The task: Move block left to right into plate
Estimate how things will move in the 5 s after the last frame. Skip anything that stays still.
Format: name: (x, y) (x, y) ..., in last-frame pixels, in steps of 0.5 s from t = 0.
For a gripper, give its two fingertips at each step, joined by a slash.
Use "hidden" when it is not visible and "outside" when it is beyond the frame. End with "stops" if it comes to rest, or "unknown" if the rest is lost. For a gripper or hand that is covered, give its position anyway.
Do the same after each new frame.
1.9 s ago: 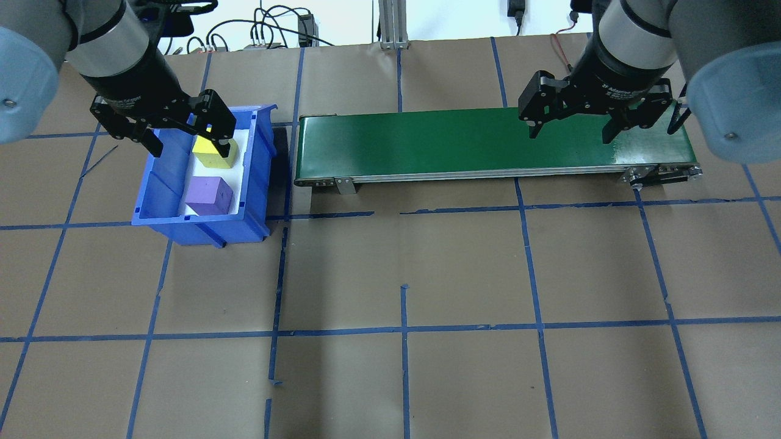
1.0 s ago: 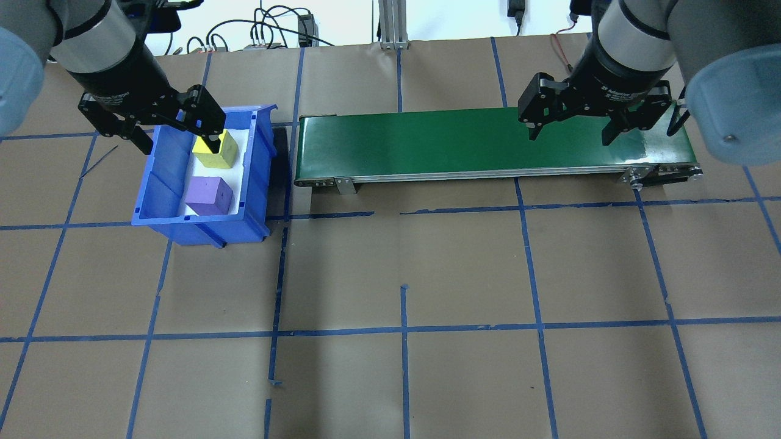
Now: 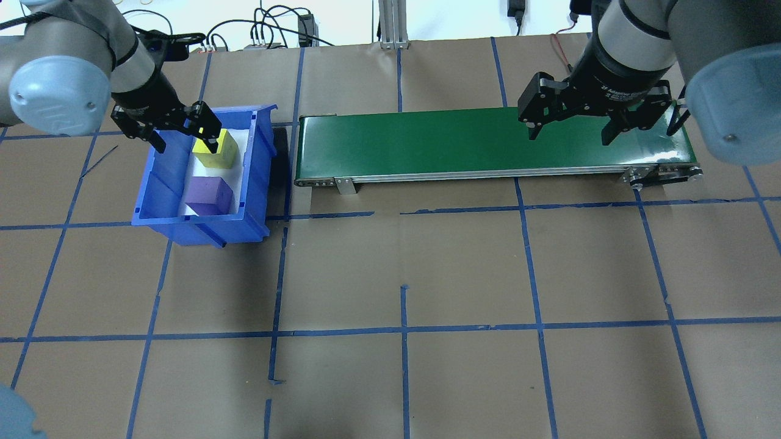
purple block: (209, 195) (209, 195) (209, 195) (209, 195) (209, 195) (208, 195) (206, 195) (207, 195) (199, 175) (199, 127) (260, 103)
robot's left gripper: (164, 148)/(213, 149) (177, 162)/(222, 163) (182, 177)/(226, 178) (189, 193)/(232, 194) (190, 196)/(233, 197) (185, 188)/(229, 189) (184, 187)/(228, 189) (203, 199)/(215, 200) (202, 189)/(208, 189) (188, 126)/(196, 127) (255, 99)/(264, 100)

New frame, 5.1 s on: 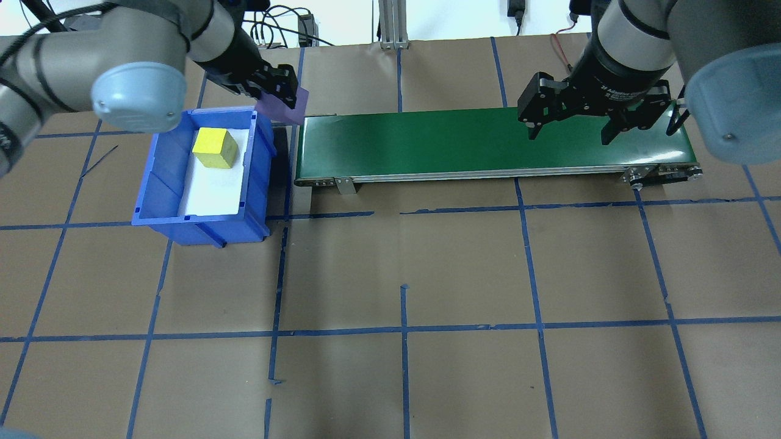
purple block: (282, 104) (320, 126) (338, 137) (346, 139) (362, 139) (378, 138) (393, 137) (409, 137) (425, 135) (441, 135) (457, 134)
yellow block: (215, 148) (215, 148) (215, 148) (215, 148) (215, 148) (215, 148) (215, 148) (215, 148) (214, 141) (229, 100) (292, 105)
robot's left gripper: (278, 104)/(289, 105) (295, 122)/(336, 125) (282, 127)/(324, 131) (232, 106)/(278, 110) (173, 106)/(218, 108) (183, 125)/(225, 126) (190, 135)/(230, 135) (204, 138)/(224, 139) (210, 132)/(218, 132) (220, 84)/(232, 85) (296, 91)/(308, 93)

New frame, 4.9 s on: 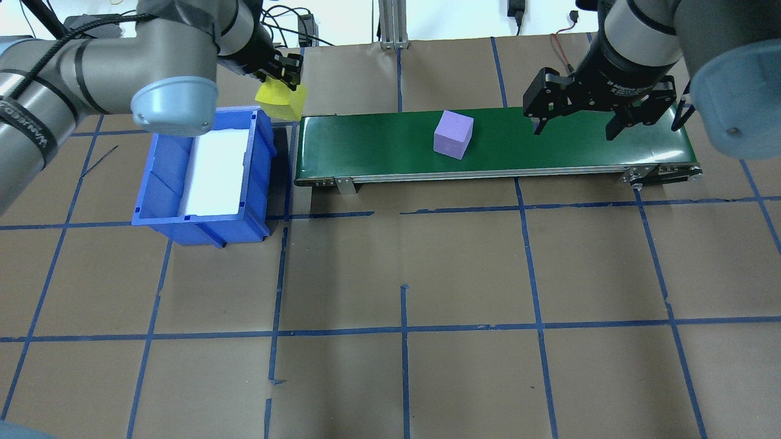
purple block: (453, 134) (468, 134) (485, 133) (502, 132) (518, 132) (536, 131) (552, 130) (569, 130) (585, 129) (609, 131) (663, 126)
yellow block: (281, 98) (319, 124) (321, 135) (322, 134) (338, 134) (354, 133) (370, 132) (387, 132) (402, 131) (419, 130) (435, 129)
robot's left gripper: (276, 82)/(288, 84) (320, 111)/(331, 113) (303, 118)/(340, 124) (282, 105)/(326, 112) (224, 104)/(277, 112) (145, 139)/(209, 143) (136, 144)/(202, 148) stops
robot's right gripper: (538, 129)/(605, 135) (548, 106)/(610, 115) (568, 106)/(622, 116) (572, 110)/(626, 120) (571, 108)/(624, 118) (567, 109)/(617, 120) (565, 109)/(612, 122) (562, 110)/(606, 123) (571, 120)/(607, 131) (592, 132)/(606, 136) (652, 128)/(667, 131)

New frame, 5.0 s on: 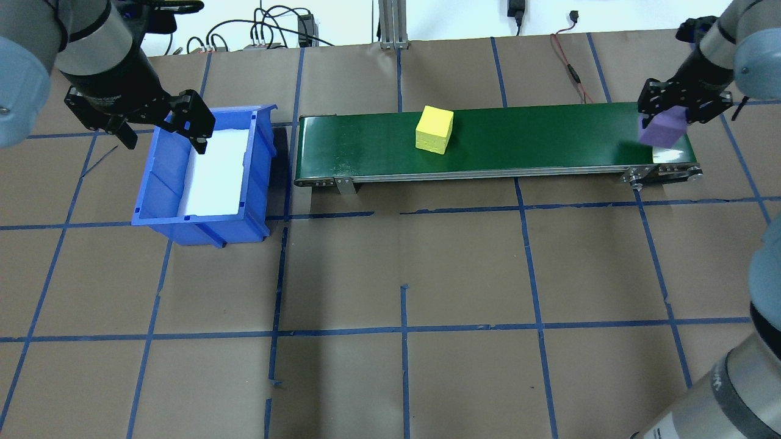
yellow block: (434, 129) (451, 128) (467, 128) (483, 127) (499, 127) (514, 127) (530, 126) (547, 125) (563, 124) (580, 123) (591, 124)
robot's right gripper: (650, 128)/(665, 131) (766, 147)/outside outside outside outside outside (739, 134)/outside (643, 115)/(689, 119) (583, 104)/(629, 112) (573, 101)/(616, 113) (571, 117)/(597, 125)

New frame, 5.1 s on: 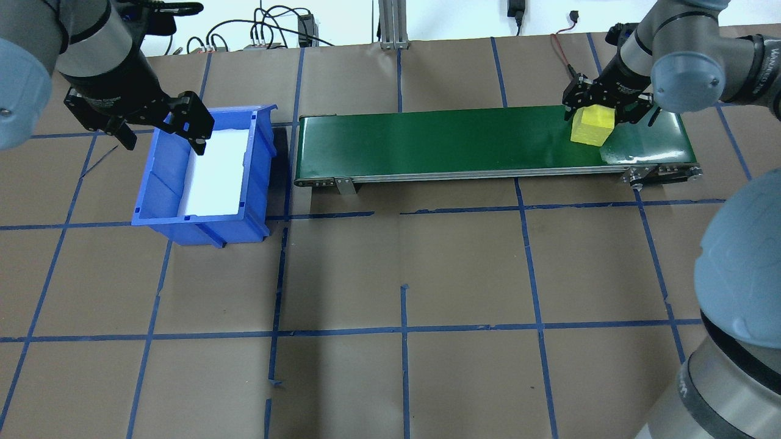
yellow block: (593, 124) (626, 128) (719, 133) hidden hidden hidden hidden hidden hidden hidden hidden
robot's right gripper: (578, 123)/(592, 127) (608, 128)/(616, 129) (711, 141)/(721, 141) outside outside outside outside outside outside (700, 158)/(772, 157) (578, 150)/(654, 154)

